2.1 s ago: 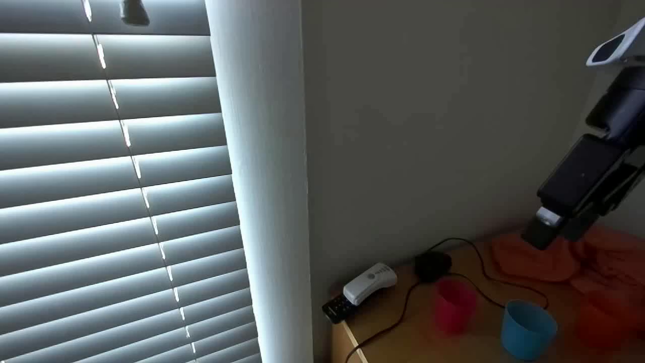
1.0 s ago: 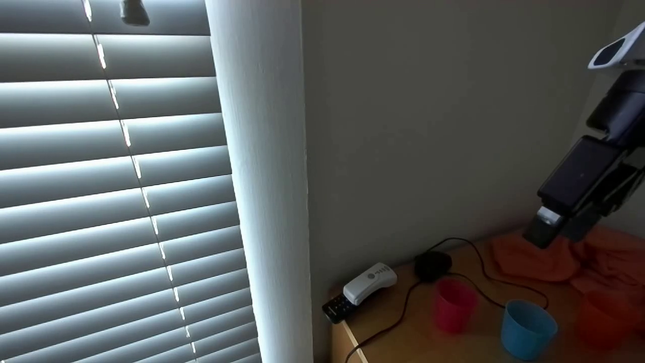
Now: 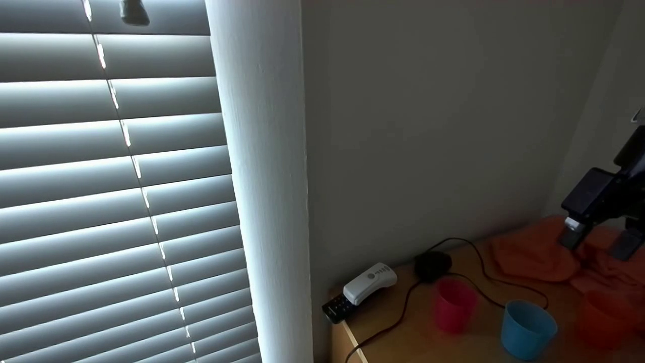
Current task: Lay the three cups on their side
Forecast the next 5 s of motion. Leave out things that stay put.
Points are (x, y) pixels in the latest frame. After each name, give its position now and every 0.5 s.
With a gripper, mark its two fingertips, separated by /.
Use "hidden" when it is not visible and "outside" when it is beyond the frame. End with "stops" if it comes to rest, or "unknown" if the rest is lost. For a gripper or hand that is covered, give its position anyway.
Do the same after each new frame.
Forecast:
orange cup: (606, 322) (606, 322) (606, 322) (606, 322) (606, 322) (606, 322) (608, 322) (611, 323) (618, 325) (625, 328) (617, 328)
black robot gripper: (566, 246)/(618, 256) (596, 268)/(644, 282) (609, 273)/(644, 289) (633, 275)/(644, 297) (635, 293)/(644, 316) (636, 309)/(644, 329) (638, 317)/(644, 329) (640, 325)/(644, 329) (643, 324)/(644, 328) (644, 324)/(644, 327) (641, 318)/(644, 323)

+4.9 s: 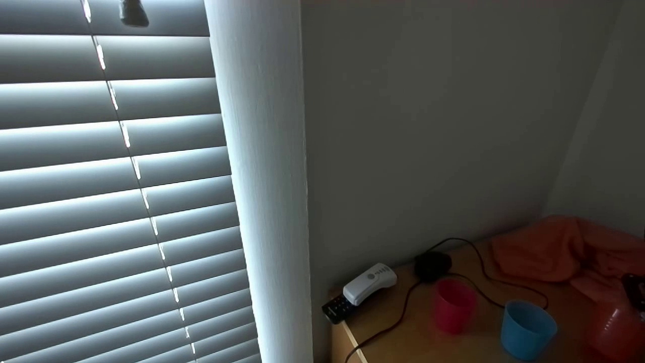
orange cup: (619, 330) (610, 323) (603, 319) stops
blue cup: (528, 330) (528, 330) (528, 330) (528, 330) (528, 330) (528, 330) (528, 330) (528, 330) (528, 330) (528, 330) (551, 337)
black robot gripper: (644, 323)/(644, 326) (631, 305)/(644, 314) (616, 295)/(644, 311) (617, 293)/(644, 309) (617, 291)/(644, 309) (609, 301)/(644, 319) (601, 311)/(644, 328) (558, 316)/(616, 332) (528, 317)/(580, 326) (538, 329)/(565, 335) (565, 339)/(574, 340)

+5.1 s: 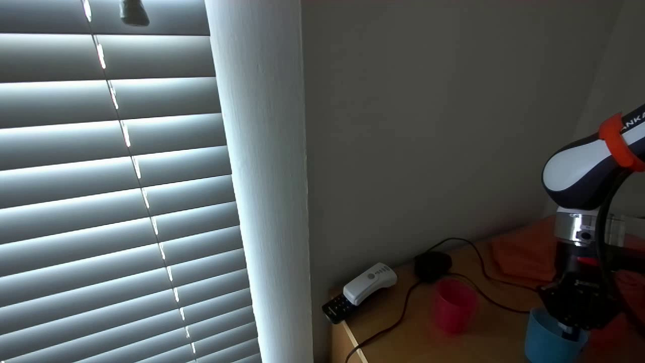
blue cup: (554, 338) (588, 353) (579, 355) (566, 356) stops
black robot gripper: (568, 340)/(575, 341) (609, 348)/(616, 346) (590, 348)/(619, 353) (567, 346)/(619, 360) (556, 339)/(619, 354) (556, 327)/(618, 336) (555, 315)/(618, 319) (535, 307)/(593, 308) (517, 300)/(569, 303) (492, 294)/(537, 299) (471, 293)/(510, 299)

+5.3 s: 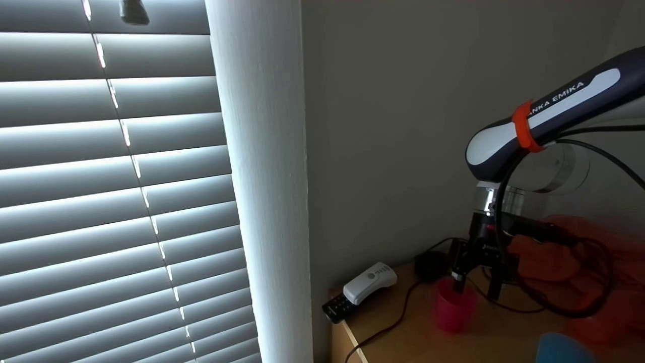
pink cup: (455, 306) (465, 306) (478, 306) (487, 314) (484, 317) (477, 309) (469, 306) (465, 302) (459, 296) (453, 289) (449, 285)
black robot gripper: (458, 292)/(493, 299) (478, 299)/(495, 303) (499, 304)/(505, 305) (509, 310)/(516, 311) (501, 312)/(512, 317) (485, 302)/(515, 315) (477, 291)/(525, 310) (487, 289)/(535, 299) (494, 278)/(541, 288) (501, 267)/(547, 277) (511, 255)/(561, 264)

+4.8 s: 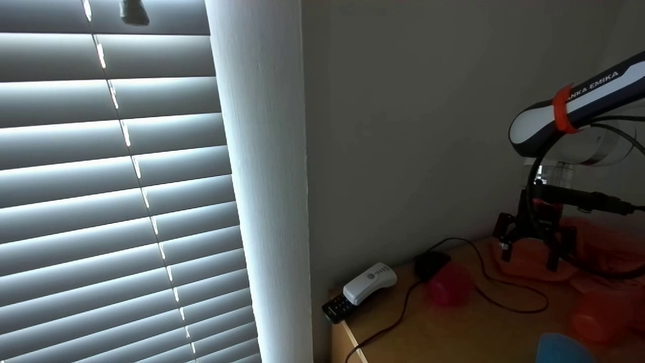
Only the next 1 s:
black robot gripper: (505, 261)/(551, 270) (521, 245)/(575, 254) (537, 228)/(599, 237)

